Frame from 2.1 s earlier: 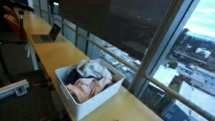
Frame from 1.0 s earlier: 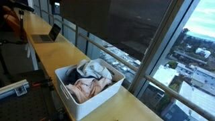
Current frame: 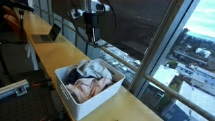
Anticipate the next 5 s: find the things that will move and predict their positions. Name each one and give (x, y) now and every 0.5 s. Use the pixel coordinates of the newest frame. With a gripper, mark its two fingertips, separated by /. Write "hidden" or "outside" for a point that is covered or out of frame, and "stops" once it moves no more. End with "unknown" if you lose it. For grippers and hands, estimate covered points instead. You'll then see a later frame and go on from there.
off-white cloth: (94, 70) (94, 70) (93, 73) (92, 75) (93, 73) (94, 55) (86, 31) (69, 30) (65, 60) stops
gripper: (96, 47)/(91, 43) (92, 64)/(88, 58) (87, 81)/(85, 73) (85, 87)/(83, 79) (86, 78)/(85, 75) (89, 52)/(89, 51) (82, 22)/(80, 21) (63, 20)/(62, 20) (69, 28)/(65, 27) (83, 29)/(77, 29) (97, 47)/(91, 45)

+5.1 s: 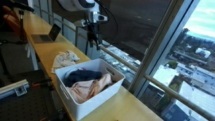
peach garment: (87, 89) (87, 89) (88, 89) (88, 90) (88, 90) (88, 84) (86, 66) (86, 36) (73, 20) (70, 30) (71, 48)
dark navy garment: (81, 77) (81, 77) (81, 78) (80, 79) (80, 79) (80, 76) (78, 65) (75, 40) (58, 29) (56, 37) (59, 49)
gripper: (98, 50)/(92, 48) (100, 71)/(94, 67) (96, 87)/(91, 80) (93, 92)/(90, 84) (92, 90)/(90, 85) (92, 77)/(92, 76) (91, 48)/(90, 48) (87, 12)/(86, 12) outside (70, 12)/(69, 12) (72, 19)/(70, 19)

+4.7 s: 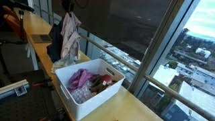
peach garment: (71, 37) (71, 58) stops
dark navy garment: (58, 42) (60, 56) stops
brown and red plush toy: (102, 84) (102, 84) (102, 84) (102, 84) (102, 84) (102, 84) (102, 85) (101, 86) (101, 84) (100, 71) (96, 46)
magenta cloth: (81, 79) (81, 79) (81, 79) (81, 79) (81, 79) (81, 79) (80, 80) (80, 80) (79, 79) (78, 77) (75, 73)
lavender checked garment: (83, 93) (83, 93) (83, 93) (83, 93) (83, 93) (83, 93) (83, 93) (83, 93) (83, 93) (84, 88) (86, 77)
gripper: (71, 17)/(70, 17) (73, 18)/(69, 18) (80, 18)/(73, 17) (97, 28)/(90, 27) (108, 51)/(101, 48) (106, 76)/(101, 70) (104, 89)/(99, 81) (100, 97)/(97, 89) (98, 93)/(96, 89) (96, 78)/(95, 76) (92, 53)/(91, 52)

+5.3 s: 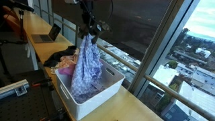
brown and red plush toy: (93, 30) (83, 3) (74, 1) (75, 24) (76, 47) (68, 56) (71, 61) stops
magenta cloth: (73, 70) (75, 82) stops
lavender checked garment: (86, 71) (86, 81) (87, 83) stops
gripper: (90, 31)/(89, 31) outside outside (78, 25)/(77, 25) (76, 46)/(75, 46) (70, 53)/(67, 52) (75, 48)/(69, 45) (85, 45)/(79, 43) (95, 55)/(89, 52) (98, 69)/(93, 64) (93, 79)/(90, 72)

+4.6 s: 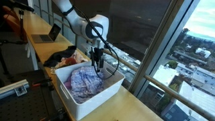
magenta cloth: (75, 83) (75, 83) (75, 85) (75, 86) (76, 87) (84, 80) (94, 72) (95, 50) (88, 45) (78, 53) (68, 61)
lavender checked garment: (87, 83) (87, 84) (86, 89) (87, 91) (89, 91) (94, 79) (99, 65) (97, 39) (89, 35) (78, 44) (67, 54)
gripper: (98, 72)/(93, 66) (92, 81)/(88, 74) (90, 94)/(89, 85) (90, 96)/(90, 89) (92, 93)/(91, 91) (98, 84)/(98, 84) (101, 64)/(101, 64) (100, 31)/(100, 31) (82, 10)/(82, 10) (67, 26)/(67, 26) (69, 38)/(67, 37)

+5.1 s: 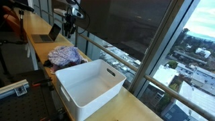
off-white cloth: (64, 64) (64, 64) (64, 64) (64, 64) (64, 64) (63, 64) (63, 65) (62, 65) (61, 65) stops
dark navy garment: (60, 58) (60, 58) (60, 58) (60, 58) (60, 58) (59, 59) (59, 59) (58, 59) (58, 57) (58, 56) (65, 52)
magenta cloth: (66, 63) (66, 63) (66, 63) (66, 63) (65, 63) (64, 63) (63, 64) (63, 61) (64, 55) (64, 50) (72, 38)
lavender checked garment: (64, 56) (64, 56) (64, 56) (64, 56) (65, 56) (65, 57) (66, 58) (65, 56) (64, 52) (62, 48) (68, 37)
gripper: (69, 38)/(66, 37) (71, 36)/(65, 33) (73, 37)/(67, 34) (87, 42)/(79, 38) (74, 46)/(67, 42) (72, 54)/(64, 50) (71, 63)/(64, 60) (68, 63)/(64, 61) (64, 58)/(63, 57) (66, 47)/(66, 47) (72, 32)/(72, 32)

